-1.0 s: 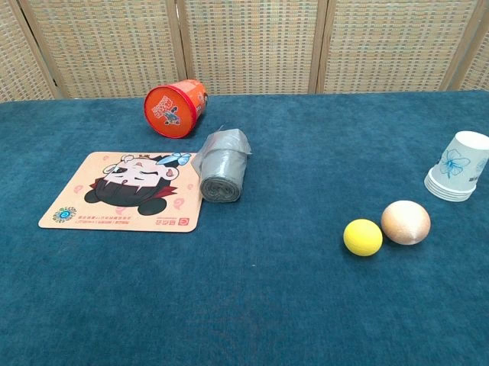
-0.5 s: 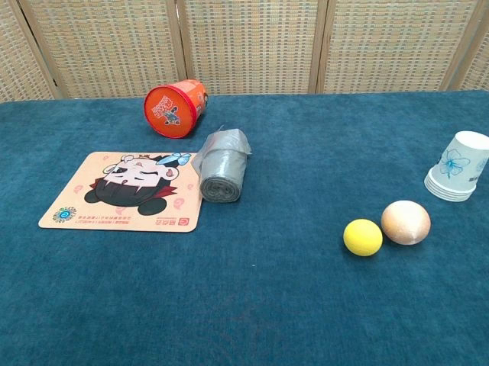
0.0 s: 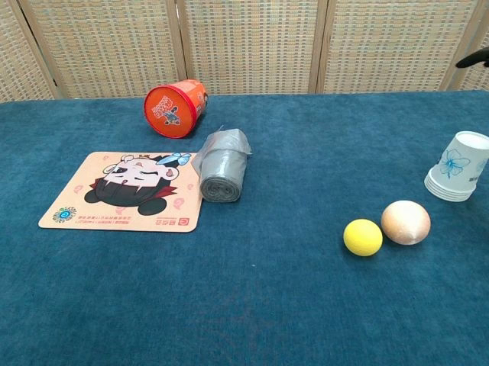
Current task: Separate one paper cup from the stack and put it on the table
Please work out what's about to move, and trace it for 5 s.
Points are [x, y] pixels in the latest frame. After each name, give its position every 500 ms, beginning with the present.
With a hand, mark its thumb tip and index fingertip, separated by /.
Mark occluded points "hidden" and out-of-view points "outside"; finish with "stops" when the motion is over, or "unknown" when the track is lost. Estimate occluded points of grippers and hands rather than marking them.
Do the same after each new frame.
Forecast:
stack of white paper cups with blue flower print: [458, 166] [458, 166] [458, 167] [439, 155] [372, 124] [276, 102] [226, 102] [228, 98] [238, 97] [248, 94] [251, 91]
white paper cup with green flower print: [455, 172] [455, 172] [455, 173] [434, 161] [366, 130] [268, 108] [217, 106] [219, 101] [229, 100] [238, 97] [241, 94]
left robot hand: outside outside outside outside outside outside [93, 98]/[89, 2] [167, 99]/[188, 16] [189, 89]/[207, 37] [196, 84]/[210, 52] [204, 84]/[216, 59]
right robot hand: [487, 114]/[457, 66] [474, 160]/[438, 110] [467, 167]/[447, 136] [446, 151]/[437, 125] [384, 114]/[377, 89] [288, 82]/[288, 66] [237, 75]/[245, 73] [241, 68]/[249, 72] [251, 67]/[260, 71] [261, 64]/[270, 69] [265, 62]/[274, 66]

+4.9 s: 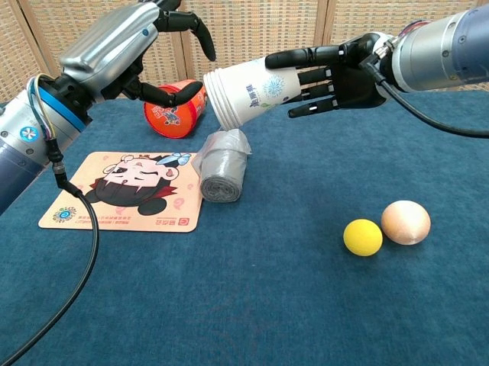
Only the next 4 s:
stack of white paper cups with blue flower print: [251, 91] [251, 91] [257, 88] [261, 86] [272, 85] [308, 101] [357, 127] [405, 139] [450, 131]
white paper cup with green flower print: [241, 94] [241, 94] [246, 90] [243, 87] [226, 86] [137, 98] [49, 129] [40, 160] [51, 169]
left robot hand: [202, 84]/[213, 59] [211, 82]/[225, 58] [213, 75]/[222, 62] [209, 68]/[219, 59] [197, 60]/[205, 55] [125, 69]/[131, 67] [55, 102]/[59, 102] [46, 132]/[50, 130] outside
right robot hand: [265, 62]/[274, 66] [266, 61]/[274, 66] [273, 57]/[280, 63] [277, 60]/[283, 66] [288, 62]/[294, 67] [322, 81]/[326, 77] [367, 116]/[367, 97] [393, 140]/[390, 114] outside

